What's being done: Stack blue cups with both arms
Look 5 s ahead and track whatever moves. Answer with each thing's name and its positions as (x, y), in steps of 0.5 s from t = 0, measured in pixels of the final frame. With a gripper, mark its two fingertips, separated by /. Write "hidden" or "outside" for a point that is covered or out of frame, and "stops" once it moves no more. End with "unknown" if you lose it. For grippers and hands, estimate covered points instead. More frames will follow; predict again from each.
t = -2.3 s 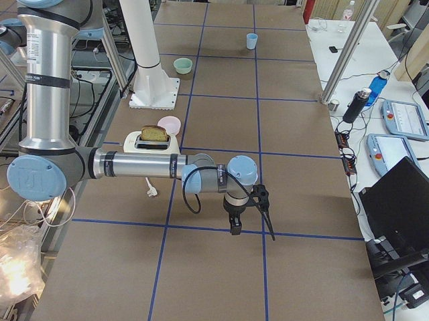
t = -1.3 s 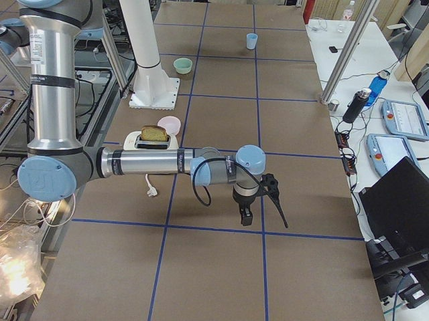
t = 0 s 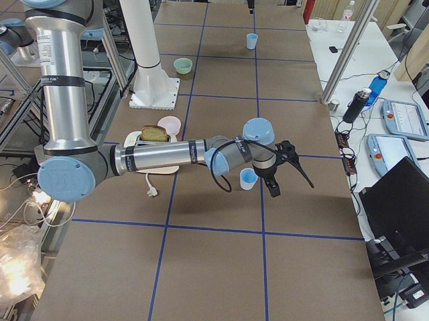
light blue cup: (251, 41) (251, 41) (251, 41) (253, 41) (255, 41) (251, 52) (239, 78) (233, 90) stops
robot's left gripper: (252, 11)/(251, 15) (252, 26)/(252, 32) (254, 31)/(253, 37) (252, 37)/(252, 39) (253, 36)/(253, 36) (251, 52)/(251, 52) (237, 79)/(237, 80) (232, 85)/(232, 85) (231, 86)/(231, 87) (234, 77)/(234, 81) (246, 46)/(245, 53)

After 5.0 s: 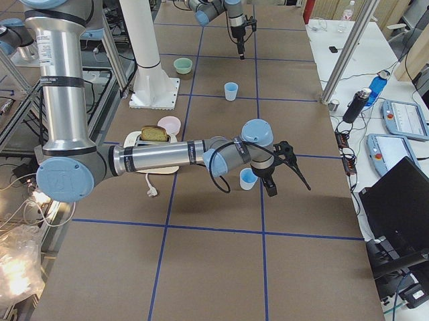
light blue cup: (248, 179) (248, 179) (248, 179) (248, 179) (248, 179) (248, 179) (248, 179) (248, 160) (247, 130) (244, 93) (240, 78)
robot's left gripper: (245, 48)/(244, 55) (260, 11)/(256, 19) outside outside outside outside outside outside outside outside outside
robot's right gripper: (261, 173)/(270, 192) (260, 160)/(267, 180) (256, 153)/(262, 171) (251, 165)/(257, 183) (246, 172)/(254, 189) (250, 177)/(257, 194) (253, 181)/(256, 188) (254, 168)/(254, 169) (259, 128)/(259, 129) (252, 90)/(252, 90) (238, 76)/(238, 76)

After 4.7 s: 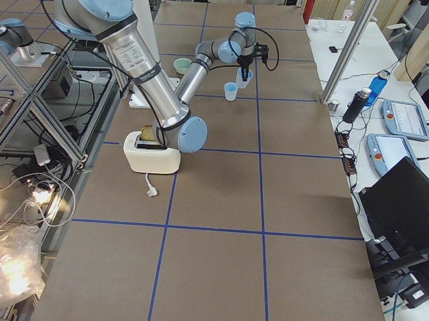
light blue cup: (243, 78) (238, 78) (232, 78) (231, 83) (230, 87) stops
robot's right gripper: (245, 81)/(245, 82) (235, 75)/(235, 76) (233, 80)/(233, 80) (230, 85)/(230, 85) (230, 85)/(230, 86) (236, 78)/(235, 86) (260, 86)/(262, 97) (280, 122)/(287, 136) (266, 174)/(273, 193) (241, 207)/(245, 228) (237, 211)/(240, 233)

